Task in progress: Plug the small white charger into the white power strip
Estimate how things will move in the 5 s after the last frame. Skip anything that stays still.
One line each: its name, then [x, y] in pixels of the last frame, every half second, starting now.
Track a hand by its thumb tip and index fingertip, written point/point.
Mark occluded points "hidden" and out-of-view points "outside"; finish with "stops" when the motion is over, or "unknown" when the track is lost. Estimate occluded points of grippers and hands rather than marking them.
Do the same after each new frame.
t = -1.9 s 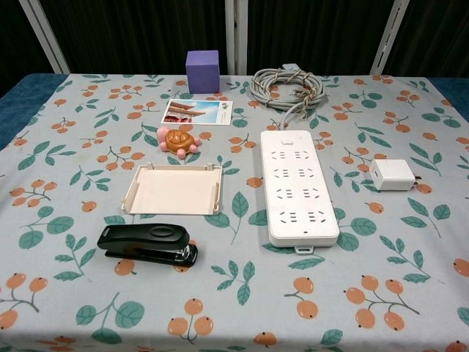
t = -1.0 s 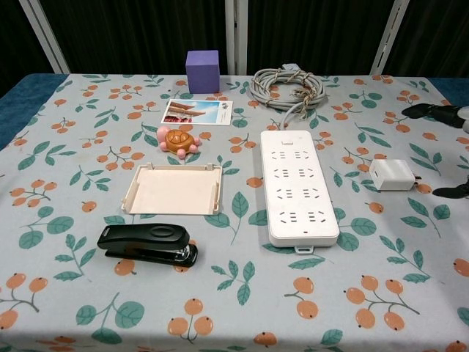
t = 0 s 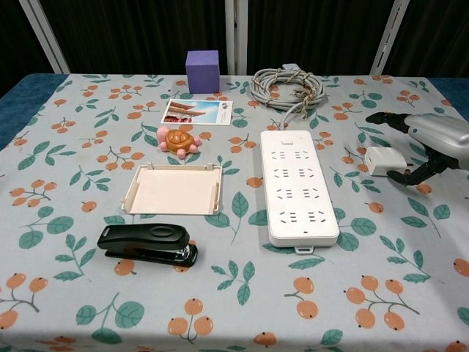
small white charger: [386, 161] [379, 142] [369, 129] [366, 128] [366, 128] [367, 127] [368, 126] [364, 126] [345, 111] [314, 121] [300, 127]
right robot hand: [388, 173]/[366, 120] [387, 145]/[370, 93] [379, 122]/[363, 73] [373, 120]/[351, 78] [380, 136]/[355, 108] [369, 135]/[353, 117] [369, 132]/[354, 120] [364, 131]/[350, 121] [347, 113]/[338, 97] [318, 117]/[315, 103] [303, 124]/[300, 110]

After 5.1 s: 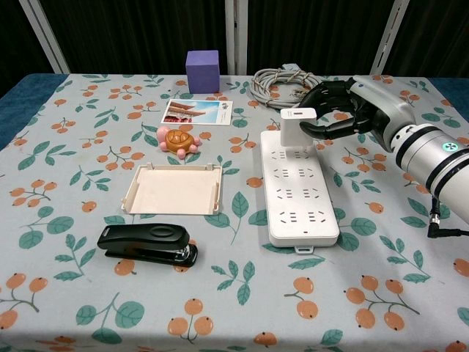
small white charger: [298, 128] [287, 134] [287, 136] [292, 138] [295, 140] [298, 141] [292, 142] [291, 142] [291, 142] [291, 142] [295, 143]
right robot hand: [300, 125]/[298, 111] [289, 132]/[288, 117] [289, 134]/[288, 119] [294, 136]/[292, 122] [299, 139]/[298, 124] [304, 141]/[302, 125] [302, 156]/[298, 116] [291, 93]/[292, 76] [265, 76]/[273, 69] [250, 89]/[258, 81] [259, 91]/[267, 84]

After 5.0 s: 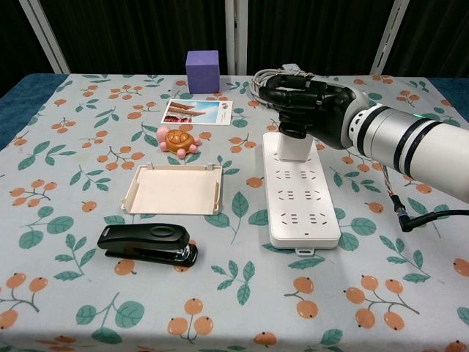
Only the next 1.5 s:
right robot hand: [259, 91]/[267, 84] [261, 90]/[269, 83] [302, 75]/[304, 70] [359, 69]/[350, 66]

